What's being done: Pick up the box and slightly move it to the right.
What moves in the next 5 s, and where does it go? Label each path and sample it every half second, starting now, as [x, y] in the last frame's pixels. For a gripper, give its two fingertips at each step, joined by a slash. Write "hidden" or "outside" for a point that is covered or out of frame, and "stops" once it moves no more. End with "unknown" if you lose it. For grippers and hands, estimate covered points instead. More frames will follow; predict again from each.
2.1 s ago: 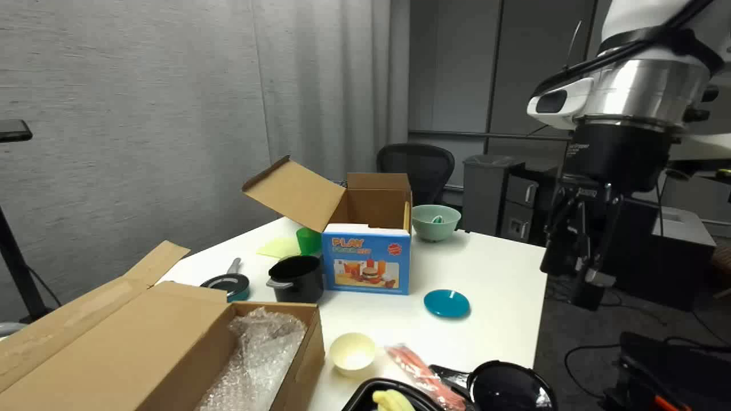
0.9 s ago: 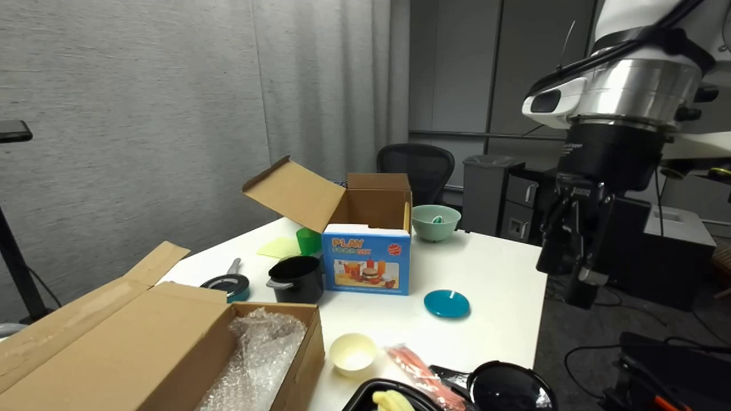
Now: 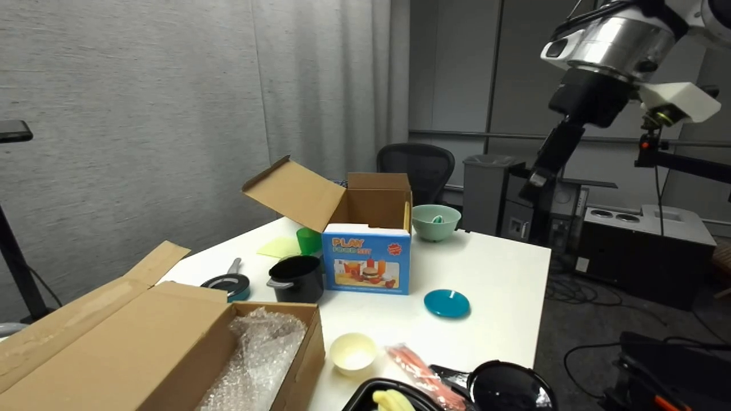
gripper: [531, 190]/[526, 201] [570, 158]/[565, 160] [570, 158]/[565, 161] [570, 158]/[564, 161] [565, 156]/[559, 159] [562, 155]/[555, 158] [562, 155]/[555, 157] [562, 155]/[555, 158] [559, 148]/[552, 151] [532, 137]/[521, 141] [509, 146]/[494, 152]

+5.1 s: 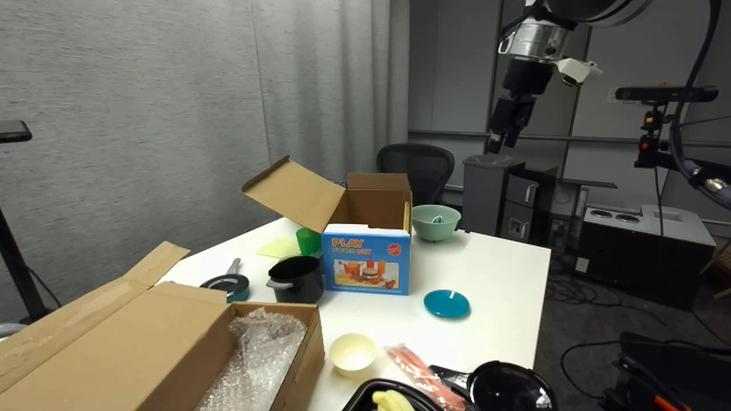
gripper: [509, 146]/[494, 152] [499, 152]/[477, 156] [468, 165]/[442, 169] [448, 173]/[419, 178] [446, 176]/[416, 181] [436, 187]/[406, 193] [425, 204]/[395, 209] [425, 213]/[402, 217] [417, 219]/[412, 220] [407, 214]/[406, 214] [402, 200]/[401, 200]

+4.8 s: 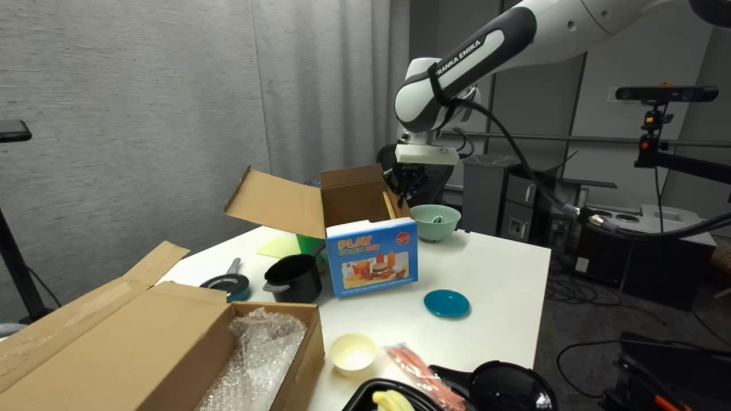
blue play food cardboard box: [355, 232] [364, 210] [388, 202] [401, 199] [421, 211] [445, 228] [458, 238] [460, 242] [463, 247] [467, 246] [473, 245]
gripper: [402, 207]/[401, 206] [410, 191]/[408, 191] [430, 181]/[429, 181] [438, 174]/[436, 174] [450, 179]/[449, 179] [474, 195]/[473, 195] [482, 204]/[481, 204] [482, 205]/[481, 206] [482, 212]/[482, 212] [487, 211]/[486, 211] [491, 210]/[490, 210]

